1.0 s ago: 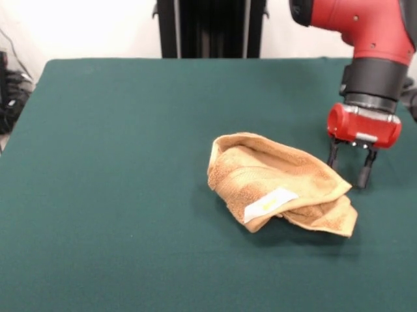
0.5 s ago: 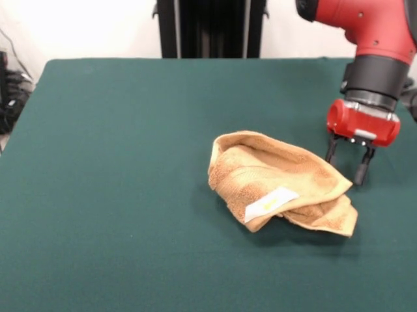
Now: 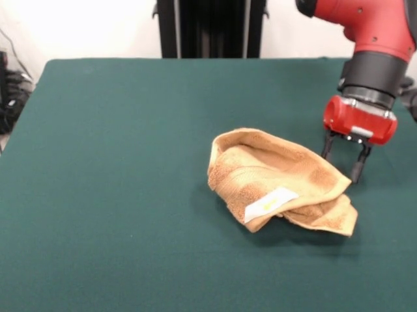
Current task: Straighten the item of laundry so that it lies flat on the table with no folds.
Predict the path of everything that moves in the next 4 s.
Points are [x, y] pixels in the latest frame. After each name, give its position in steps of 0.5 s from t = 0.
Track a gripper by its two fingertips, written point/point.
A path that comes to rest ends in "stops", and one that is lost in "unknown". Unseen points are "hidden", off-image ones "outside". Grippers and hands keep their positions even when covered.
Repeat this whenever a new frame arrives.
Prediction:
gripper: [350, 184]/[327, 177] [340, 179]/[316, 170] [323, 177]/[300, 167] [323, 171]/[300, 160] [320, 168]/[297, 157] [303, 171]/[280, 159] [314, 168]/[291, 156] [310, 164]/[288, 152] [306, 155]/[285, 142]

